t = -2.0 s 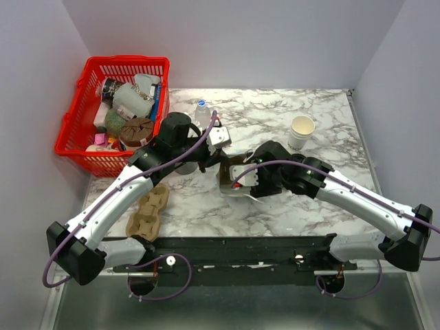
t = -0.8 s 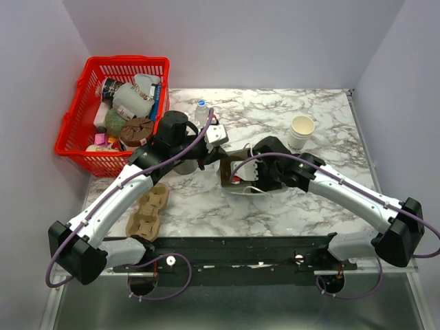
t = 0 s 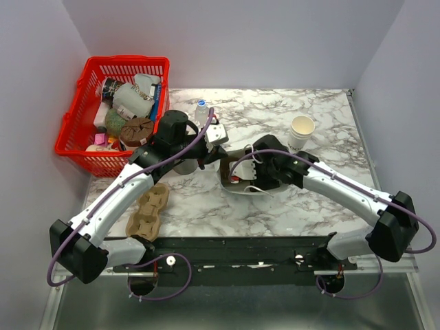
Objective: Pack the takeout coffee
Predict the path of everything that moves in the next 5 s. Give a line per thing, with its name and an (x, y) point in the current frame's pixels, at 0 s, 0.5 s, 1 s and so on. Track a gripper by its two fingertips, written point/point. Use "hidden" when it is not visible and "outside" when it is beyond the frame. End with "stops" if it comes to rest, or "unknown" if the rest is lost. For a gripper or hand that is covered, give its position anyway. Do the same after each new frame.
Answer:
light blue paper bag: (251, 171) (250, 164) (249, 157) (249, 156) (249, 157) (249, 158) (250, 159) (245, 169) (239, 181) stops
robot's left gripper: (228, 155)/(228, 155) (221, 129)/(227, 138) (217, 119)/(225, 128) (214, 119)/(223, 131) (214, 120)/(223, 132) (214, 122)/(224, 134) (215, 124)/(224, 136) (214, 125)/(224, 137) (194, 120)/(206, 133) (189, 129)/(201, 142) (187, 130)/(199, 142)
robot's right gripper: (265, 178)/(263, 155) (263, 171)/(261, 149) (263, 169)/(261, 148) (262, 169)/(261, 148) (261, 170)/(261, 149) (259, 165)/(261, 143) (257, 158)/(260, 134) (256, 146)/(260, 121) (258, 132)/(266, 104) (255, 148)/(261, 121) (259, 162)/(262, 137)

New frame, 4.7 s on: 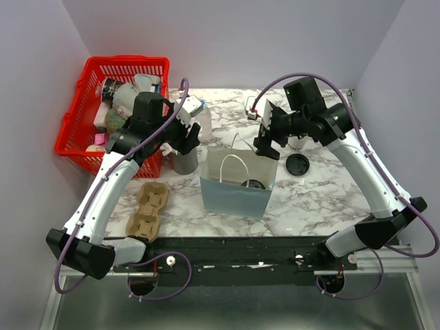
light blue paper bag: (238, 182) (238, 182) (239, 179) (245, 169) (244, 163) (244, 162) (243, 161) (243, 160) (242, 152) stops
coffee cup with black lid: (252, 189) (252, 189) (253, 185) (256, 170) (256, 166) (256, 165) (256, 164) (256, 164) (254, 157) stops
white paper-wrapped straw: hidden hidden hidden hidden (186, 140) (186, 140) (186, 140) (186, 138) (187, 113) (200, 100) (210, 132)
robot's left gripper: (188, 130)/(199, 142) (187, 130)/(199, 142) (187, 129)/(199, 141) (186, 128)/(199, 139) (184, 128)/(194, 136) (187, 121)/(196, 127) (193, 121)/(195, 123) (192, 116)/(192, 116) (187, 86)/(187, 86) (193, 72)/(193, 72) (214, 83)/(217, 87)
robot's right gripper: (256, 153)/(262, 127) (255, 159)/(256, 141) (252, 148)/(252, 148) (253, 149)/(253, 149) (252, 143)/(252, 143) (251, 139)/(252, 136) (251, 137)/(252, 134) (251, 136)/(252, 133) (245, 128)/(254, 103) (255, 97)/(273, 73) (270, 83)/(293, 64)

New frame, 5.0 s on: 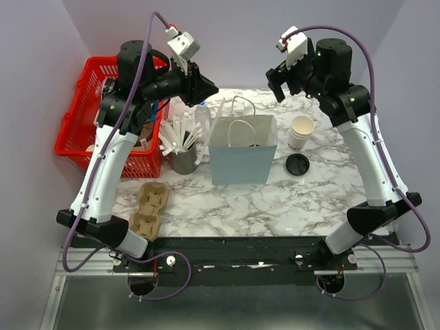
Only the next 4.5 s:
white paper-wrapped straw: (210, 132) (177, 184) (177, 184) (177, 184) (177, 184) (178, 184) (186, 170) (205, 135) (232, 107) (239, 142)
robot's left gripper: (214, 83)/(217, 87) (206, 100)/(213, 110) (180, 173)/(183, 186) (184, 175)/(183, 187) (192, 179)/(190, 188) (194, 183)/(193, 187) (192, 190)/(192, 190) (213, 134)/(213, 134) (235, 97)/(235, 97) (216, 76)/(234, 93)
robot's right gripper: (270, 83)/(293, 64) (271, 85)/(294, 66) (270, 88)/(293, 70) (270, 92)/(292, 74) (272, 92)/(295, 74) (272, 92)/(295, 74) (273, 95)/(295, 76) (273, 96)/(296, 79) (277, 96)/(300, 80) (290, 93)/(317, 81)

